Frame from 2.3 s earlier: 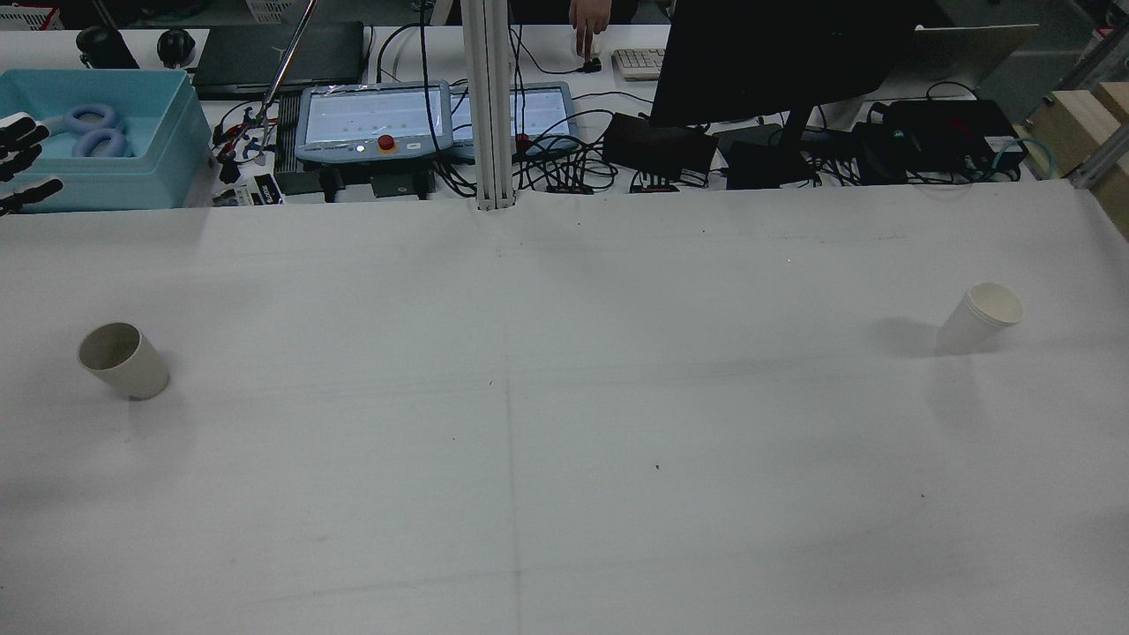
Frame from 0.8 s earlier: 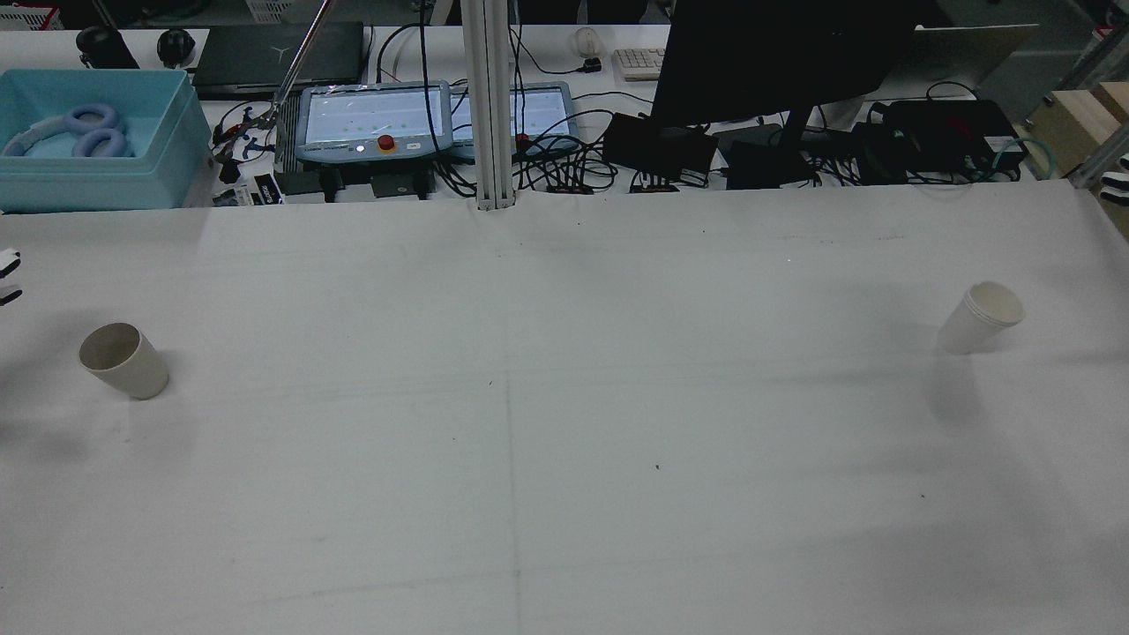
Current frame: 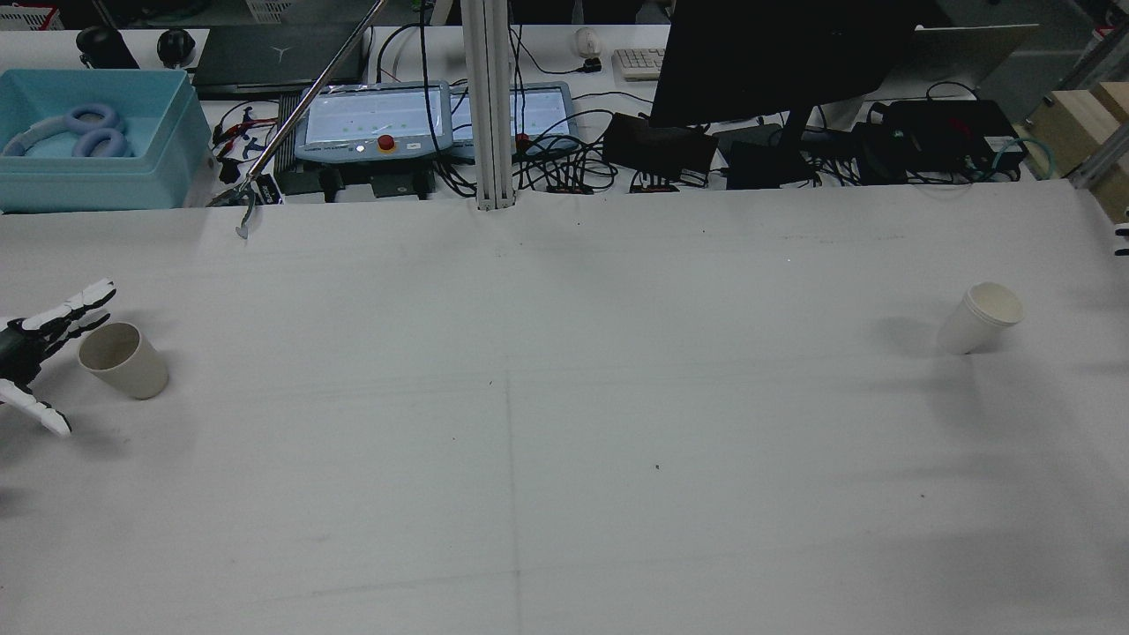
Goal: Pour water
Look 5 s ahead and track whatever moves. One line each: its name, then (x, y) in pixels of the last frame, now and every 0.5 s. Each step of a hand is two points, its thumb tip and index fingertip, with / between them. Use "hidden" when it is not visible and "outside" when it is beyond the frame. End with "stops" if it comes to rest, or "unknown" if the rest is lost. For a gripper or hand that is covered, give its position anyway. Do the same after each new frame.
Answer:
grey paper cup: (124, 360) (123, 360) (123, 361) (122, 361) (121, 361) (120, 360) (140, 336) (166, 305) (189, 270) (199, 252) (202, 243)
left robot hand: (69, 432)/(115, 286) (113, 421)/(150, 282) (117, 420)/(155, 281) (121, 419)/(159, 280) (129, 411)/(163, 280) (146, 393)/(167, 285) (170, 363)/(189, 262) (196, 330)/(217, 230) (221, 293)/(235, 191) (232, 274)/(241, 172) (236, 266)/(243, 163)
right robot hand: (1127, 326)/(1115, 226) (1127, 321)/(1118, 219) outside outside outside outside outside (1127, 312)/(1117, 199) (1078, 315)/(1067, 215) (1042, 331)/(1032, 232) (1009, 344)/(1002, 242)

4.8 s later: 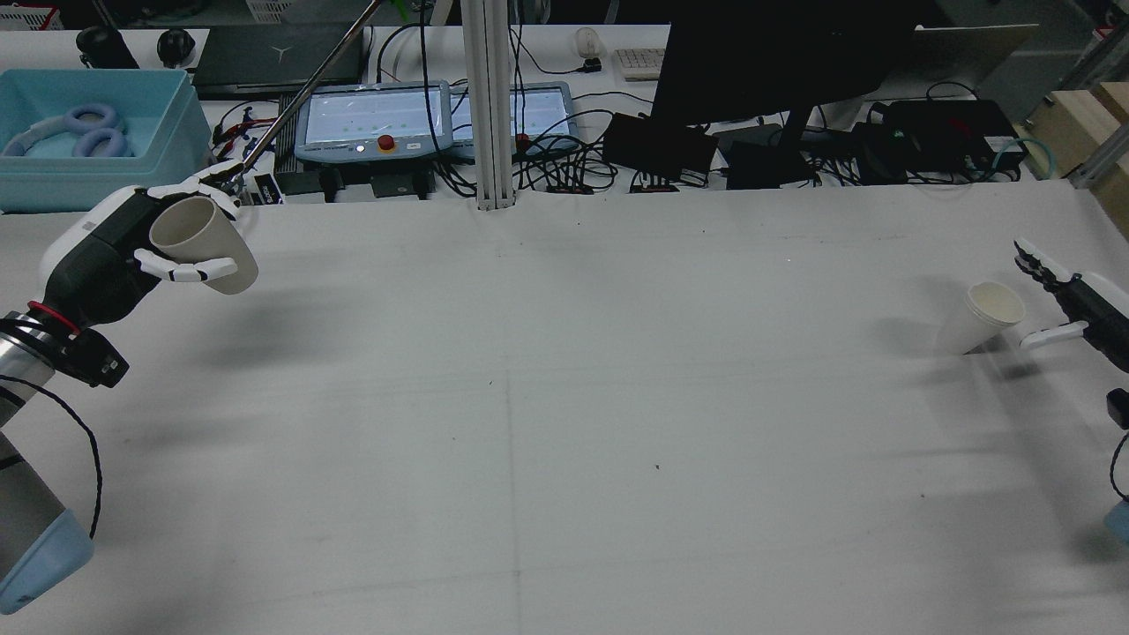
grey paper cup: (203, 243) (201, 242) (201, 242) (195, 245) (194, 245) (254, 264) (389, 305) (523, 351) (644, 414) (704, 401) (750, 356)
white paper cup: (981, 317) (981, 317) (977, 317) (973, 319) (989, 306) (995, 272) (982, 216) (967, 169) (936, 166) (897, 175) (809, 225)
left robot hand: (236, 266)/(243, 164) (236, 265)/(243, 163) (235, 265)/(242, 162) (229, 268)/(236, 165) (228, 267)/(235, 166) (287, 287)/(295, 186) (423, 334)/(430, 231) (556, 385)/(562, 279) (675, 451)/(677, 340) (736, 436)/(735, 335) (786, 391)/(780, 292)
right robot hand: (1023, 342)/(1014, 242) (991, 347)/(985, 242) (964, 351)/(956, 248) (951, 339)/(944, 259) (964, 322)/(961, 243) (971, 292)/(965, 206) (966, 245)/(944, 150) (956, 206)/(921, 102) (924, 203)/(892, 102) (892, 216)/(855, 113) (827, 265)/(770, 158)

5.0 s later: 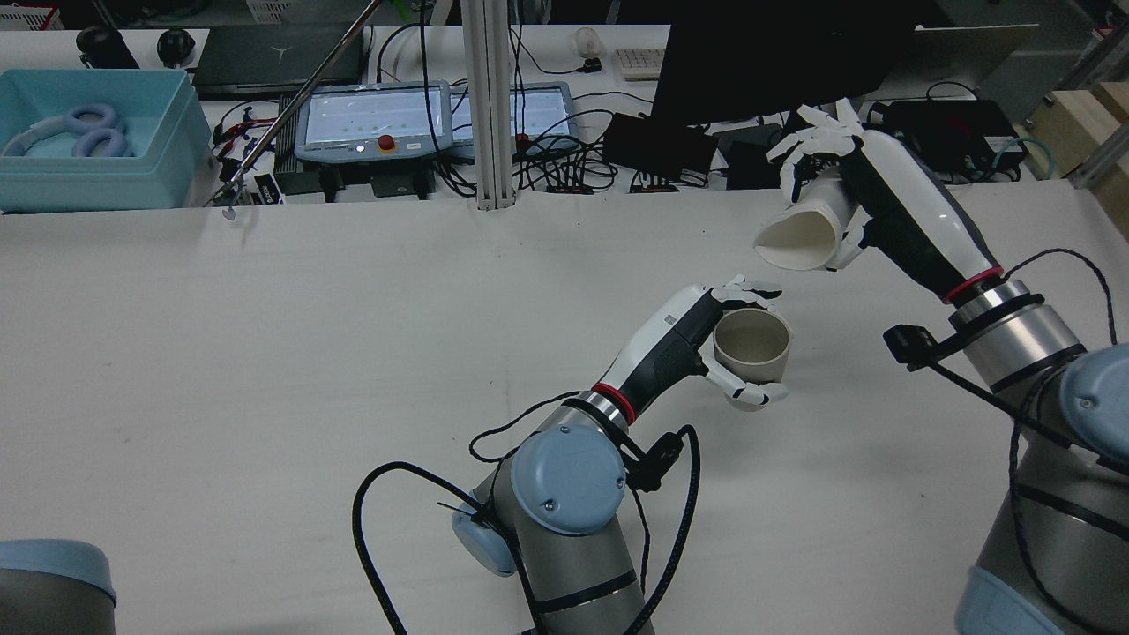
grey paper cup: (751, 355) (751, 354) (744, 328) (697, 288) (569, 266) (417, 277) (313, 292) (242, 310) (194, 316) (176, 329) (175, 333)
white paper cup: (806, 226) (772, 250) (804, 245) (885, 219) (1002, 170) (1068, 245) (1100, 292) (1113, 311) (1078, 302) stops
left robot hand: (787, 390)/(781, 291) (784, 389)/(776, 290) (778, 362)/(773, 263) (734, 322)/(735, 219) (604, 296)/(616, 197) (448, 304)/(464, 204) (342, 321)/(361, 217) (271, 337)/(289, 235) (222, 341)/(234, 238) (194, 379)/(211, 246) (180, 385)/(199, 247)
right robot hand: (826, 266)/(767, 159) (791, 298)/(727, 165) (824, 294)/(764, 153) (891, 262)/(839, 137) (973, 205)/(944, 106) (1025, 263)/(1003, 198) (1072, 297)/(1064, 234) (1108, 303)/(1122, 233) outside outside outside

